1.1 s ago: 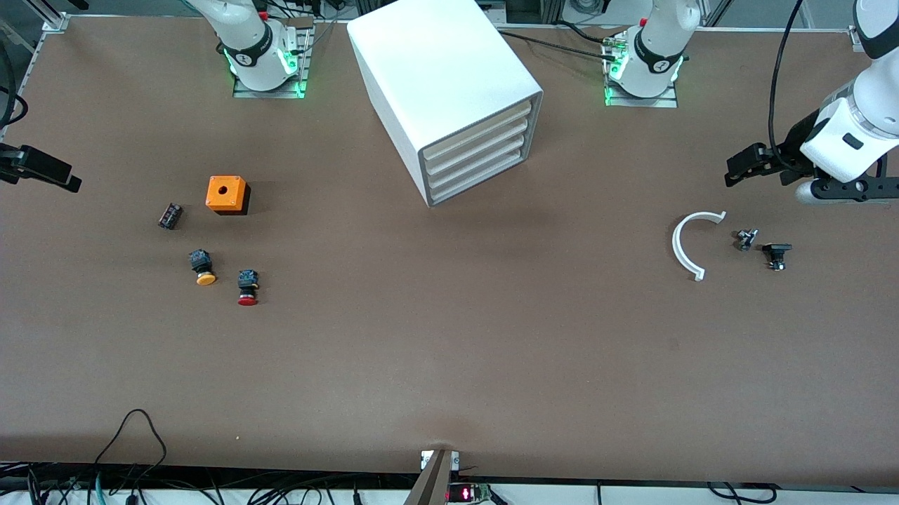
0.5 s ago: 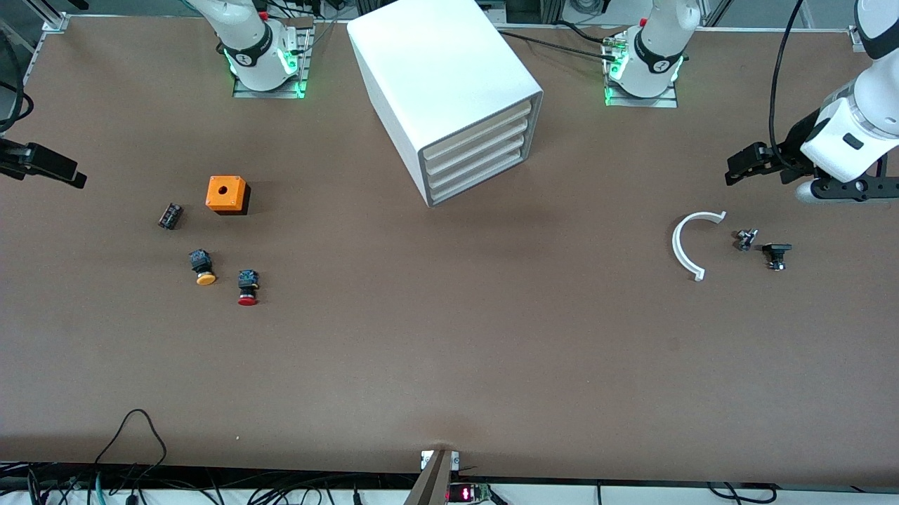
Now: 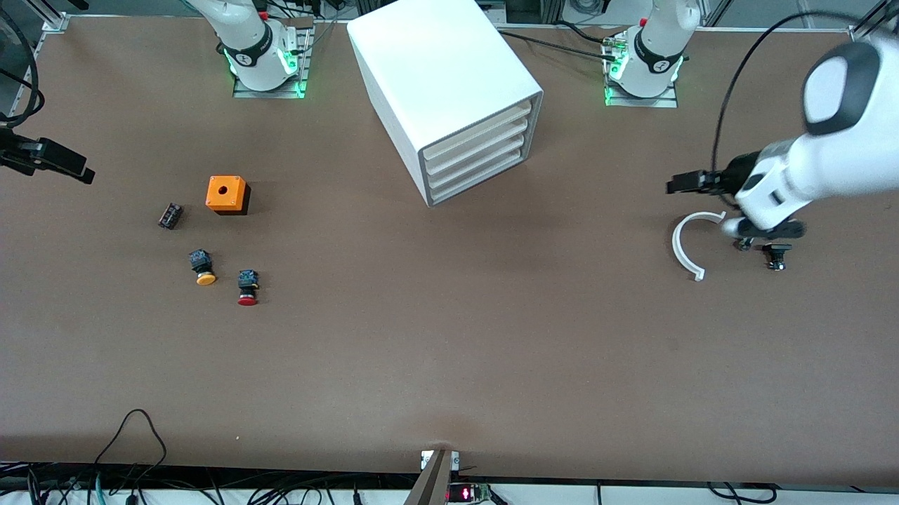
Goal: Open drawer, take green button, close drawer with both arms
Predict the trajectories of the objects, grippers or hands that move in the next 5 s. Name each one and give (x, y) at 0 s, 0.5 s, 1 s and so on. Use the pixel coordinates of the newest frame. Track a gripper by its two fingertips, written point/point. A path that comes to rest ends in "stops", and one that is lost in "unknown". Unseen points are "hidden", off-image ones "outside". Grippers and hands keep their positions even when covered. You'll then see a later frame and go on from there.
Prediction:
white drawer: (461, 140) (461, 140) (461, 140) (462, 141) (468, 149) (493, 187) stops
robot's left gripper: (665, 188)/(704, 190) (538, 186)/(566, 187) (495, 166)/(518, 170) (489, 146)/(504, 150) (502, 169)/(509, 171) (534, 217)/(545, 219) (637, 222)/(669, 234) (740, 181)/(793, 189) (759, 181)/(814, 186) stops
robot's right gripper: (36, 171)/(90, 179) (87, 195)/(138, 199) (192, 229)/(240, 229) (268, 230)/(314, 223) (317, 216)/(362, 202) (341, 214)/(383, 189) (425, 219)/(445, 180) (473, 223)/(477, 184) (473, 232)/(468, 196) (480, 229)/(474, 194) (482, 226)/(475, 192)

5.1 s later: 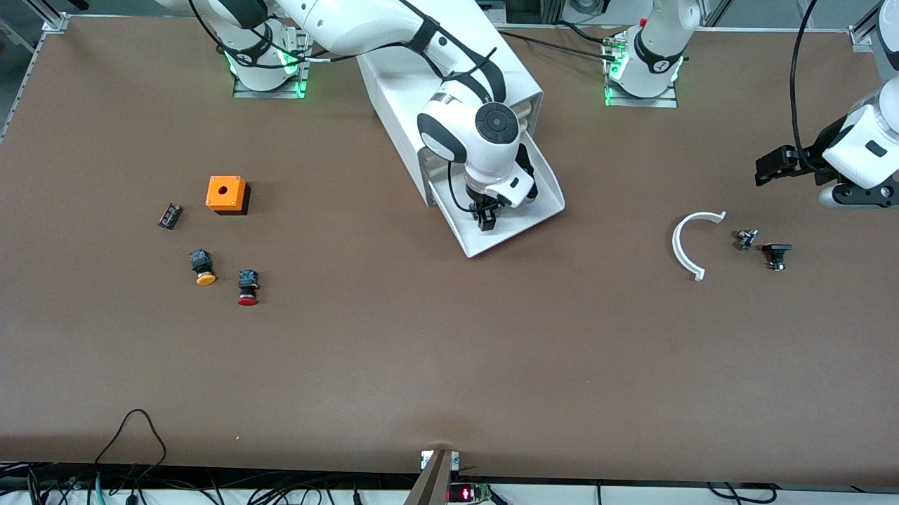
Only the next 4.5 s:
white drawer: (496, 191) (496, 191) (496, 191) (496, 191) (491, 184) (483, 169) (473, 155) (461, 140) stops
green push button: (486, 206) (491, 209) (485, 222) (422, 264) (353, 293) (323, 290) (296, 288) stops
robot's left gripper: (759, 181)/(813, 180) (759, 181)/(813, 180) (759, 181)/(814, 180) (713, 233)/(758, 233) (573, 270)/(608, 264) (511, 244)/(543, 233) (479, 199)/(511, 190) (474, 187)/(507, 178) (588, 243)/(623, 233) (717, 203)/(764, 199)
robot's right gripper: (482, 226)/(475, 195) (484, 224)/(480, 209) (486, 230)/(483, 214) (420, 274)/(430, 257) (307, 295)/(325, 289) (287, 282)/(304, 281) (271, 280)/(310, 283) (221, 268)/(265, 274) (147, 247)/(194, 255) (7, 183)/(59, 191)

